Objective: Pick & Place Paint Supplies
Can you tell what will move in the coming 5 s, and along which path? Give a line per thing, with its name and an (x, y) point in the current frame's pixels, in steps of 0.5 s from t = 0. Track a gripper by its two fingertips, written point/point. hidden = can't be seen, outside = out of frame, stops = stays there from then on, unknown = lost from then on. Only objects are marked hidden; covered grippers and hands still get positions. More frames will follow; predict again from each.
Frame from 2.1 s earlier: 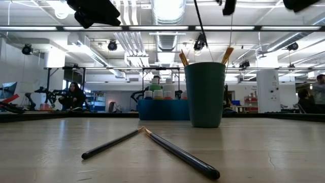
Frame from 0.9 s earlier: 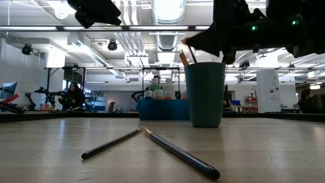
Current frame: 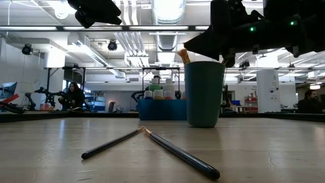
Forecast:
thin black-handled paintbrush: (113, 143) (113, 143) (113, 143) (113, 143) (113, 143) (113, 143) (113, 143) (113, 143) (110, 143) (97, 142) (91, 141)
robot's left gripper: (121, 21)/(120, 13) (121, 21)/(120, 13) (121, 20)/(120, 11) (114, 32)/(116, 23) (114, 57)/(119, 48) (134, 81)/(145, 74) (130, 100)/(142, 97) (137, 114)/(153, 112) (132, 129)/(147, 129) (136, 128)/(144, 129) (141, 129)/(141, 129)
robot's right gripper: (184, 47)/(185, 49) (180, 24)/(184, 30) outside outside outside outside (225, 7)/(226, 10) stops

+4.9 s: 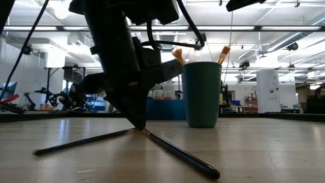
thin black-handled paintbrush: (87, 141) (79, 130) (133, 51) (152, 39) (172, 28) (191, 16) (205, 52) (203, 81) (205, 84) (207, 86) (208, 86)
robot's left gripper: (141, 129)/(141, 129) (143, 115)/(143, 115) (157, 54)/(157, 54) outside outside outside (212, 7)/(212, 7) (215, 40)/(215, 40) (215, 46)/(215, 45) (223, 34)/(226, 30) (174, 8)/(171, 3)
robot's right gripper: (227, 9)/(227, 11) (227, 9)/(227, 11) (237, 20)/(238, 22) (249, 23)/(251, 25) (253, 25)/(254, 26) (255, 33)/(257, 34) stops

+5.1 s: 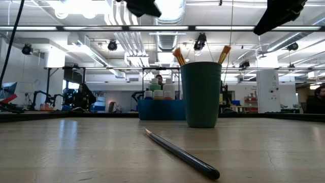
thick black-handled paintbrush: (182, 154) (182, 154) (182, 154) (182, 154) (182, 154) (182, 154) (182, 154) (182, 154) (182, 154) (210, 148) (197, 85)
robot's left gripper: (161, 14)/(158, 10) (119, 82)/(105, 83) (138, 116)/(117, 121) (155, 127)/(133, 134) (147, 133)/(130, 137) (151, 134)/(133, 139) (155, 133)/(139, 137) (152, 134)/(136, 137) (150, 134)/(138, 137) (149, 135)/(148, 135) (137, 90)/(137, 90)

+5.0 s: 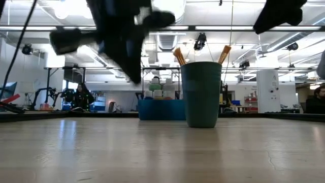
thick black-handled paintbrush: (196, 80) hidden hidden hidden hidden (238, 1) (210, 4) (196, 9) (197, 49) (198, 60) (199, 71)
robot's left gripper: (138, 84)/(138, 84) outside outside outside outside outside outside (144, 2)/outside (133, 15)/(128, 5) (134, 14)/(129, 4) (134, 13)/(129, 2)
robot's right gripper: (255, 31)/(257, 34) outside outside outside outside outside outside outside (189, 22)/(189, 22) (191, 44)/(191, 44) (189, 50)/(190, 51)

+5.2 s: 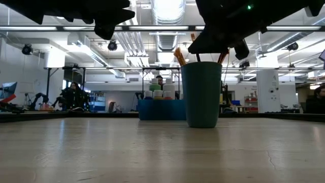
thick black-handled paintbrush: (200, 76) (197, 86) stops
robot's left gripper: (134, 13)/(129, 2) (135, 10)/outside (135, 10)/outside outside (82, 4)/(82, 4) (77, 33)/(77, 33) (73, 56)/(72, 56) (71, 72)/(69, 72) stops
robot's right gripper: (189, 52)/(190, 53) (187, 51)/(193, 55) (192, 6)/(198, 13) outside outside outside (272, 20)/(272, 20) (276, 55)/(276, 55) (277, 65)/(277, 65) stops

